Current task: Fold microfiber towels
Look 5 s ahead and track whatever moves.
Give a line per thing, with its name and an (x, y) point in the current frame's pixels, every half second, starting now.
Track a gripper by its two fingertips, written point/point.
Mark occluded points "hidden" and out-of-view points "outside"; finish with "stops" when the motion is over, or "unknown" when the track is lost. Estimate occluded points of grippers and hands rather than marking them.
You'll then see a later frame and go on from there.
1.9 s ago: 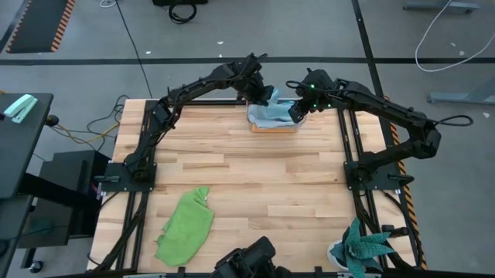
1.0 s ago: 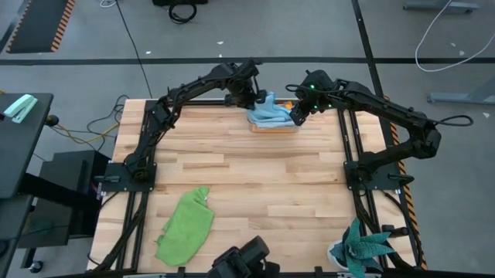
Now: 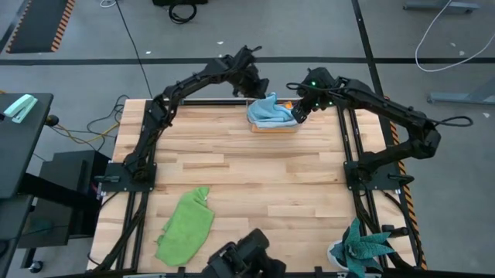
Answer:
robot's left gripper: (262, 98)/(265, 98) (265, 97)/(266, 97) (263, 108)/(263, 108) (258, 105)/(259, 105) (269, 102)/(269, 103) (250, 116)/(251, 117) (238, 138)/(239, 139) (230, 167)/(230, 168) (214, 207)/(215, 207) (188, 224)/(188, 224) (202, 232)/(204, 232)
robot's right gripper: (294, 107)/(299, 103) (294, 104)/(299, 100) (294, 104)/(299, 100) (292, 108)/(296, 104) (291, 110)/(295, 106) (306, 120)/(310, 116) (325, 134)/(329, 130) (338, 145)/(341, 140) (340, 152)/(341, 145) stops

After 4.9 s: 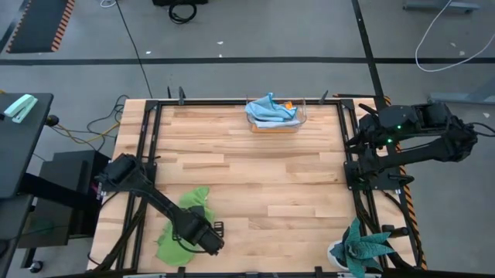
green microfiber towel: (185, 228) (208, 215) (231, 202) (231, 201) (231, 200) (231, 199) (244, 187) stops
robot's left gripper: (201, 233)/(202, 233) (231, 210)/(232, 210) (273, 172)/(274, 172) (263, 191)/(263, 191) (214, 213)/(215, 213) (225, 223)/(228, 223) (255, 196)/(256, 196) (260, 206)/(261, 206) (255, 211)/(256, 213) (246, 211)/(246, 216) (258, 211)/(257, 219)
robot's right gripper: (344, 152)/(345, 146) (344, 151)/(345, 145) (344, 151)/(345, 145) (345, 152)/(346, 146) (345, 152)/(346, 146) (345, 152)/(346, 146) (345, 152)/(346, 146) (345, 152)/(346, 146) (344, 152)/(345, 146) (334, 151)/(336, 146) (330, 153)/(332, 147)

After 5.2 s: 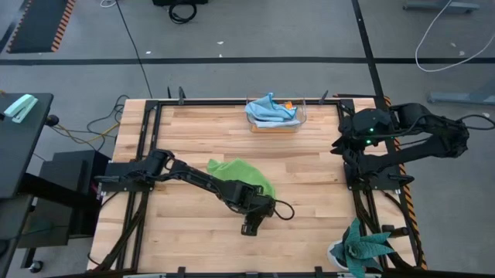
green microfiber towel: (244, 185) (244, 185) (244, 185) (244, 185) (245, 185) (249, 187) (257, 186) (263, 181) (267, 177) (269, 171) (270, 166)
robot's left gripper: (260, 211)/(259, 219) (259, 207)/(258, 215) (260, 207)/(260, 215) (265, 207)/(265, 209) (274, 205)/(274, 205) (281, 191)/(281, 191) (284, 165)/(284, 165) (286, 155)/(286, 155) (287, 149)/(287, 149) (286, 141)/(286, 141) (285, 134)/(285, 134)
robot's right gripper: (330, 153)/(332, 147) (330, 153)/(331, 146) (330, 153)/(331, 146) (330, 153)/(331, 146) (330, 152)/(331, 146) (328, 152)/(329, 146) (310, 165)/(310, 159) (297, 173)/(297, 167) (291, 176)/(292, 170) (292, 180)/(293, 174) (289, 181)/(291, 175)

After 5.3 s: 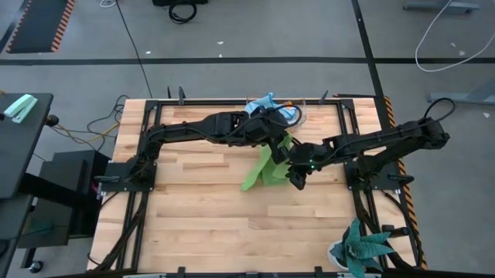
green microfiber towel: (271, 164) (271, 163) (274, 162) (278, 161) (282, 160) (283, 158) (284, 155) (285, 151) (286, 150) (289, 149) (290, 148)
robot's left gripper: (287, 132)/(287, 132) (286, 131)/(287, 131) (293, 132)/(293, 133) (293, 132)/(293, 132) (293, 132)/(293, 132) (293, 130)/(293, 130) (296, 124)/(296, 125) stops
robot's right gripper: (286, 176)/(289, 170) (283, 182)/(284, 178) (278, 167)/(278, 167) (295, 157)/(295, 157) (310, 141)/(310, 141) (307, 141)/(307, 141) (292, 157)/(292, 157) (286, 148)/(286, 147) (297, 139)/(297, 139) (305, 131)/(306, 131) (308, 130)/(311, 127)

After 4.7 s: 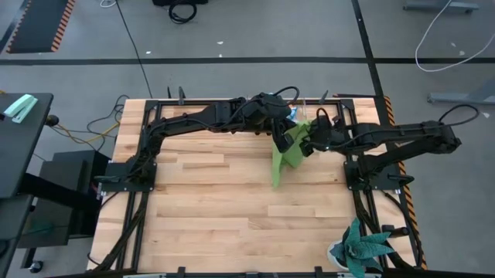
robot's right gripper: (307, 129)/(308, 129) (308, 128)/(312, 125) (306, 122)/(311, 119) (297, 130)/(301, 127) (295, 134)/(298, 131) (295, 134)/(298, 131) (293, 134)/(296, 131) (294, 128)/(295, 126) (300, 132)/(300, 132) (306, 141)/(307, 140) (300, 145)/(301, 140)

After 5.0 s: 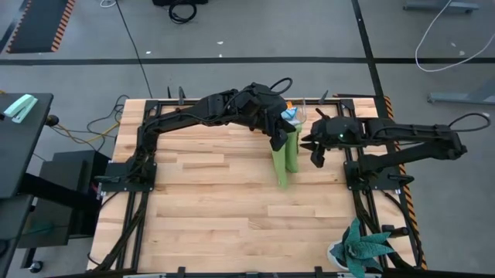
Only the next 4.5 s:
green microfiber towel: (286, 154) (286, 153) (286, 152) (285, 153) (285, 153) (286, 151) (288, 147) (290, 137) (289, 127) (286, 123)
robot's left gripper: (295, 129)/(295, 129) (296, 130)/(296, 130) (296, 128)/(296, 128) (296, 127)/(296, 127) (295, 126)/(295, 126) (285, 128)/(285, 128) (265, 126)/(265, 126) (266, 116)/(266, 116) (258, 98)/(258, 98) (247, 96)/(247, 96)
robot's right gripper: (300, 145)/(302, 140) (295, 146)/(297, 140) (292, 144)/(294, 138) (288, 145)/(289, 142) (291, 144)/(291, 144) (311, 140)/(311, 140) (325, 135)/(325, 135) (332, 120)/(332, 120) (330, 103)/(330, 103) (326, 101)/(326, 101)

